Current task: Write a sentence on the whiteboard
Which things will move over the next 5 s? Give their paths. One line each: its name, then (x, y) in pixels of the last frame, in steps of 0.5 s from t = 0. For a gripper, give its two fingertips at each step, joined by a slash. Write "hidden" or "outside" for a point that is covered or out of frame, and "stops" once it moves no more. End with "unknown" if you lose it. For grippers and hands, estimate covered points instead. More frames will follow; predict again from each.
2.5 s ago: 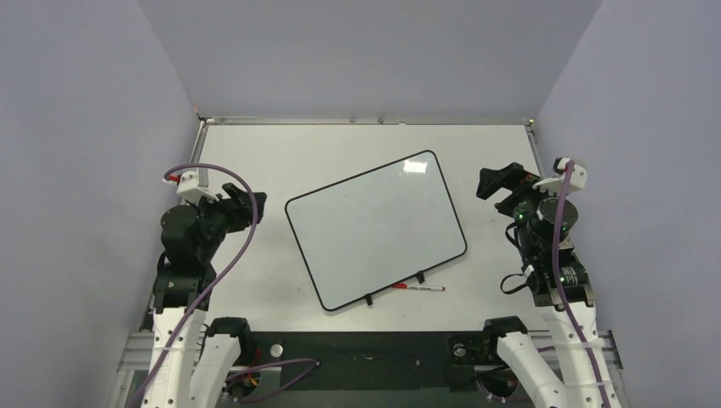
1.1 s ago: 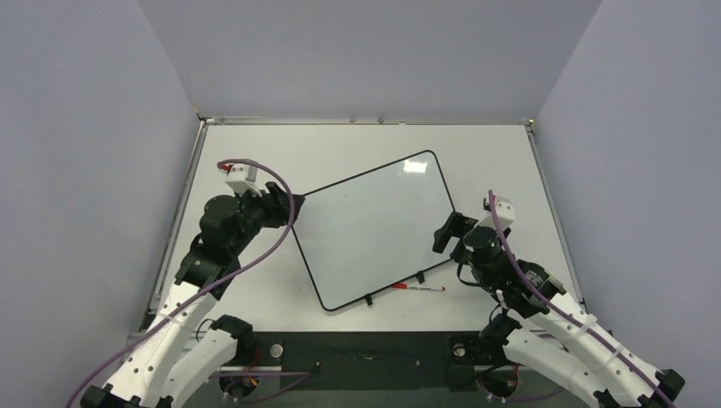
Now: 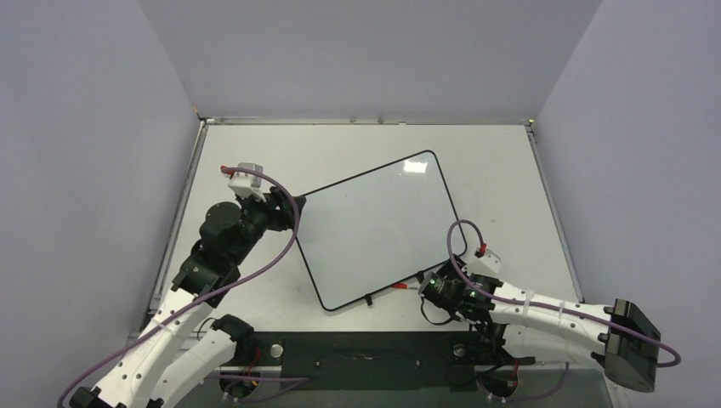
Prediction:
white marker pen: (420, 287) (420, 287) (425, 299) (428, 307) (426, 309) (425, 310) (419, 291) (415, 248) (414, 225) (416, 220) (418, 216)
red marker cap: (400, 286) (400, 286) (410, 308) (416, 323) (417, 327) (417, 329) (412, 307) (405, 264) (402, 241) (403, 237) (404, 234)
robot's left gripper: (283, 194)/(303, 196) (281, 194)/(302, 197) (281, 196)/(301, 198) (281, 196)/(301, 199) (281, 196)/(301, 198) (281, 196)/(301, 198) (287, 197)/(306, 202) (312, 200)/(325, 211) (341, 210)/(349, 220) (377, 223)/(384, 233) (397, 229)/(402, 238)
robot's right gripper: (437, 277)/(454, 290) (435, 282)/(450, 291) (438, 283)/(441, 284) (439, 284)/(444, 286) (430, 288)/(437, 290) (427, 287)/(430, 288) (423, 274)/(426, 275) (426, 210)/(429, 212) (431, 193)/(433, 195) stops

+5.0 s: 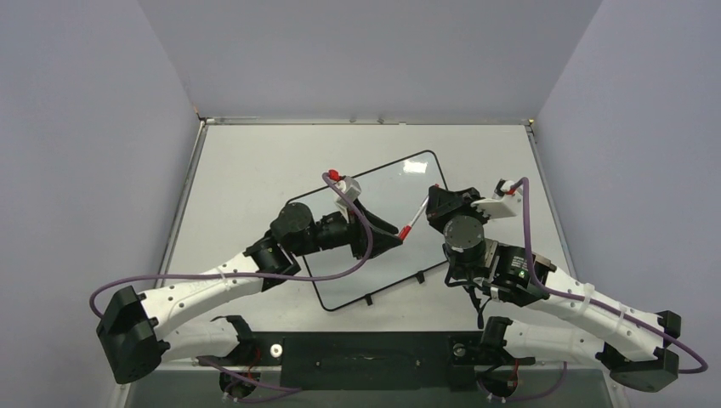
white marker pen: (418, 215) (419, 212) (418, 212) (419, 211) (417, 219) (414, 229) (410, 236) (406, 233) (404, 230) (402, 227) (399, 226)
red marker cap: (404, 233) (406, 232) (406, 233) (404, 231) (398, 239) (389, 248) (384, 253) (381, 249) (379, 246) stops
robot's left gripper: (398, 230)/(403, 239) (405, 234)/(407, 238) (409, 234)/(411, 240) (408, 233)/(409, 235) (400, 232)/(402, 235) (396, 246)/(396, 249) (387, 255)/(387, 259) (384, 248)/(385, 256) (383, 244)/(386, 255) (385, 244)/(386, 247) (382, 241)/(383, 245)
robot's right gripper: (433, 188)/(435, 190) (434, 187)/(436, 189) (430, 187)/(432, 189) (431, 187)/(434, 189) (410, 210)/(432, 213) (393, 239)/(408, 227) (385, 245)/(390, 238) (385, 237)/(387, 235) (384, 233)/(386, 231) stops

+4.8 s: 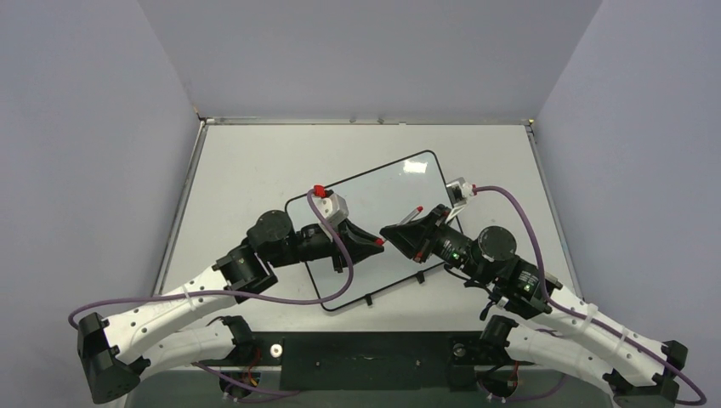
white marker pen: (400, 225) (398, 227) (399, 241) (401, 238) (402, 239) (402, 241) (401, 239) (405, 239) (419, 230) (432, 221) (435, 221)
robot's left gripper: (382, 241)/(383, 245) (379, 243)/(381, 246) (379, 255)/(380, 258) (382, 248)/(382, 252) (382, 251)/(383, 254) (382, 252)/(383, 255) (380, 247)/(381, 252) (381, 244)/(383, 248) (381, 241)/(383, 246) (362, 230)/(365, 234) (261, 189)/(265, 189)
robot's right gripper: (382, 229)/(384, 227) (378, 238)/(387, 232) (384, 237)/(393, 229) (382, 252)/(386, 245) (384, 249)/(388, 244) (385, 248)/(387, 246) (383, 244)/(385, 243) (386, 238)/(387, 237) (404, 230)/(406, 230) (424, 221)/(426, 222) (430, 213)/(432, 214)

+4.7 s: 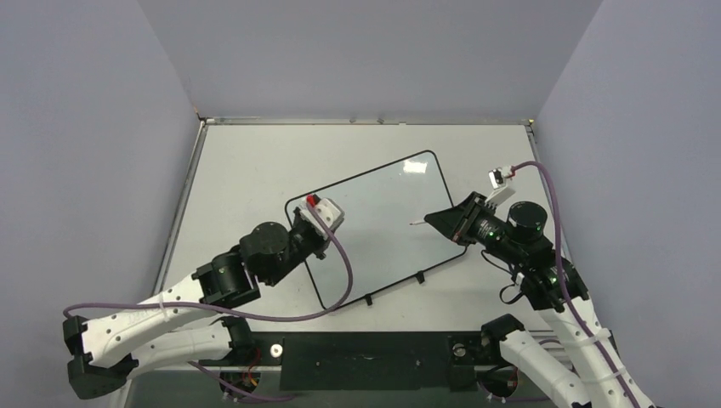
black-framed whiteboard: (375, 230) (375, 230) (375, 230) (375, 230) (375, 230) (375, 230) (375, 230) (377, 230) (382, 230) (389, 229) (390, 229)
white marker pen: (435, 220) (435, 222) (425, 226) (423, 227) (421, 228) (421, 229) (426, 233) (426, 236) (426, 236) (418, 241) (400, 248)
robot's left gripper: (339, 213)/(342, 216) (239, 205)/(243, 203) (246, 241)/(249, 238) (242, 241)/(252, 232) (248, 210)/(261, 204) (306, 150)/(322, 152) (340, 180)/(348, 185) (345, 188)/(350, 191) (357, 195)/(358, 195) (368, 195)/(370, 196) (367, 197)/(369, 198)
robot's right gripper: (426, 217)/(428, 217) (424, 218)/(426, 218) (412, 223)/(415, 223) (412, 225)/(414, 225) (406, 228)/(409, 228) (407, 226)/(409, 226) (412, 231)/(414, 230) (412, 233)/(415, 233) (412, 233)/(415, 233) (408, 232)/(411, 232) (384, 254)/(386, 252)

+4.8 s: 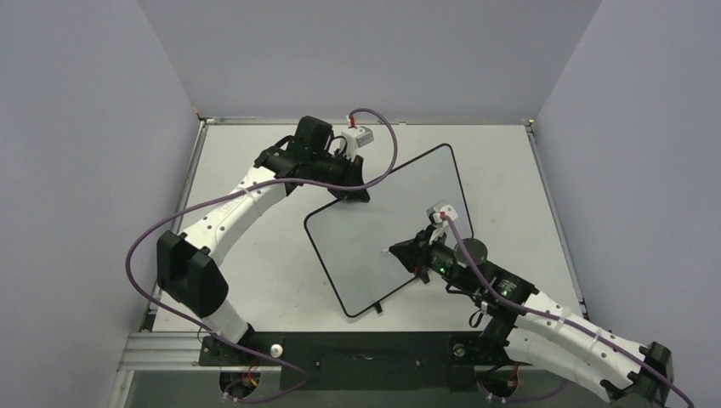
white marker pen: (406, 249) (389, 247) (372, 245) (360, 241) (356, 239) (357, 242) (360, 246) (360, 248) (358, 243) (362, 241) (368, 240)
robot's right gripper: (391, 247)/(393, 245) (375, 245)/(377, 242) (355, 244)/(358, 241) (343, 236)/(345, 233) (343, 231)/(345, 229) (343, 231)/(346, 228) (348, 241)/(350, 239) (348, 244)/(350, 242) (343, 236)/(346, 233) (351, 227)/(354, 225) (354, 233)/(357, 230)

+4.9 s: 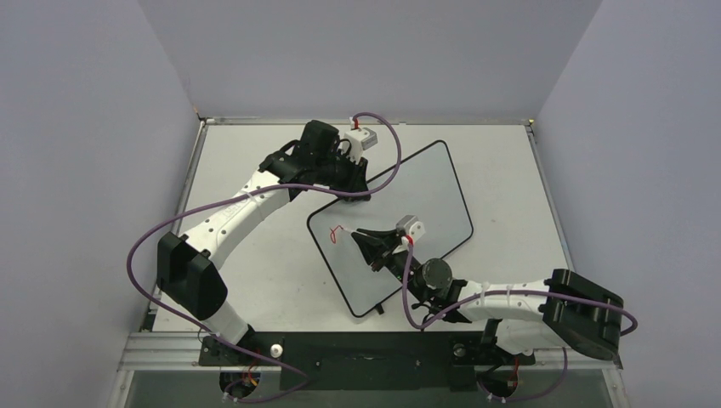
robot's right gripper: (354, 231)/(356, 229) (355, 237)/(358, 235) (360, 242)/(363, 240) (365, 232)/(368, 230) (368, 227)/(371, 225) (369, 223)/(372, 221) (366, 226)/(369, 224) (362, 227)/(365, 224) (357, 222)/(359, 220) (356, 230)/(358, 227) (360, 229)/(363, 227)

